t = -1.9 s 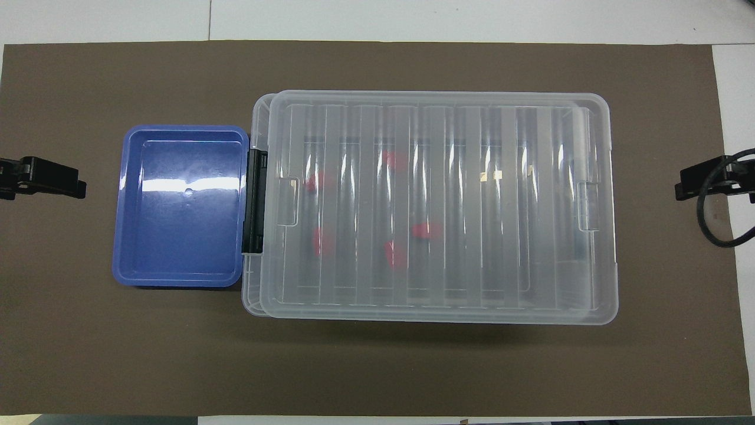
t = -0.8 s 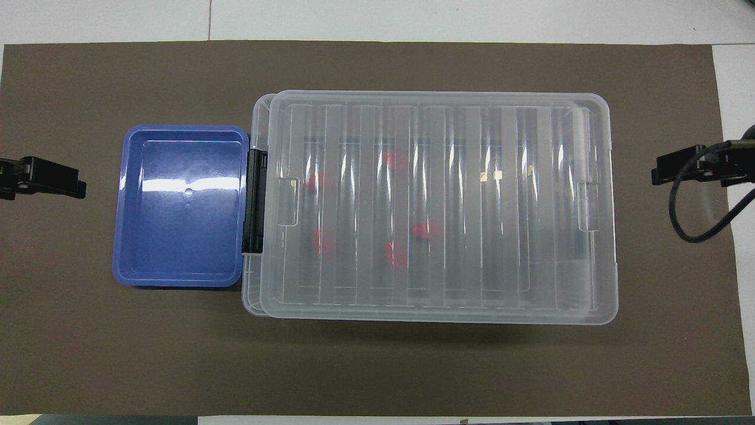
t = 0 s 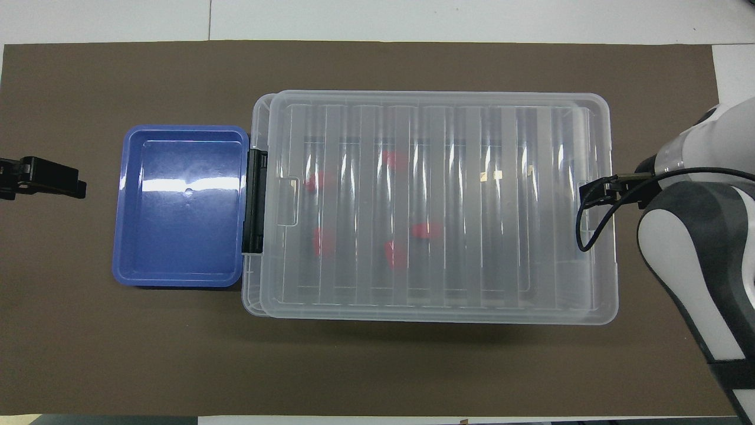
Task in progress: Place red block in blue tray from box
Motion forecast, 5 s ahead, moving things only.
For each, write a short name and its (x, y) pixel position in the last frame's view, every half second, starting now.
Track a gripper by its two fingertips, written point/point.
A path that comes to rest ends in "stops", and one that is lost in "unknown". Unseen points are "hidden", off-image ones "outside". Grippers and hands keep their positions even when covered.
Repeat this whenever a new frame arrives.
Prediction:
clear plastic box lid: (439, 207) (440, 207) (463, 207) (486, 208) (511, 209) (532, 210) (544, 210) stops
robot's left gripper: (74, 188)/(8, 190) (74, 188)/(8, 190) (74, 188)/(8, 190) (74, 188)/(8, 190) (74, 188)/(8, 190) (76, 188)/(9, 190) (165, 189)/(103, 188) (270, 207)/(214, 207) (324, 225)/(274, 227) (343, 230)/(298, 232) (344, 246)/(301, 247)
robot's right gripper: (640, 201)/(588, 202) (647, 211)/(597, 209) (668, 214)/(619, 211) (694, 216)/(643, 214) (726, 217)/(674, 217) (747, 220)/(695, 222) outside/(707, 225) outside/(711, 226) outside/(712, 226) outside/(718, 206) outside/(705, 203)

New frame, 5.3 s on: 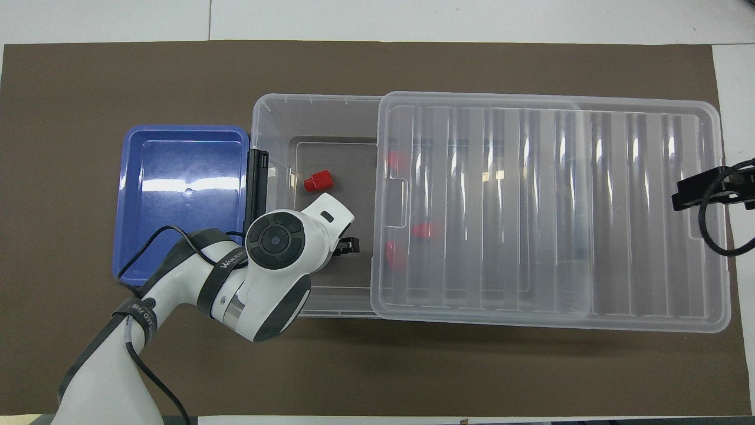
clear plastic box lid: (550, 210) (550, 210) (550, 210) (550, 210) (550, 210) (550, 210) (550, 210) (550, 210) (530, 208) (495, 206) (461, 205)
red block: hidden hidden hidden (237, 232) (184, 213) (181, 204) stops
robot's left gripper: (343, 243)/(302, 247) (335, 244)/(312, 248) (320, 245)/(304, 248) (246, 240)/(228, 243) (167, 223)/(149, 223) (195, 207)/(180, 208) (190, 207)/(172, 208) (188, 199)/(144, 202) (141, 181)/(86, 184) (85, 175)/(21, 181) (71, 178)/(5, 184)
robot's right gripper: (748, 200)/(681, 202) (741, 203)/(673, 205) (741, 203)/(673, 205) (742, 203)/(673, 205) outside/(701, 198) outside outside (738, 204)/(737, 204) (700, 195)/(699, 195) (664, 189)/(663, 189) (634, 187)/(633, 187)

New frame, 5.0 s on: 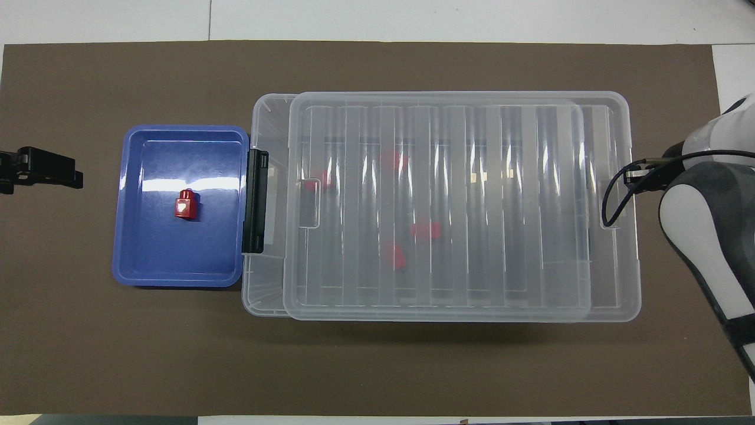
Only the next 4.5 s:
clear plastic box lid: (461, 205) (446, 205) (446, 205) (442, 205) stops
robot's right gripper: (634, 187)/(633, 187) (619, 187)/(619, 187) (619, 187)/(619, 187) (618, 187)/(617, 187) (611, 188)/(611, 188) (639, 188)/(633, 188) (740, 203)/(679, 199) (738, 203)/(670, 199) stops

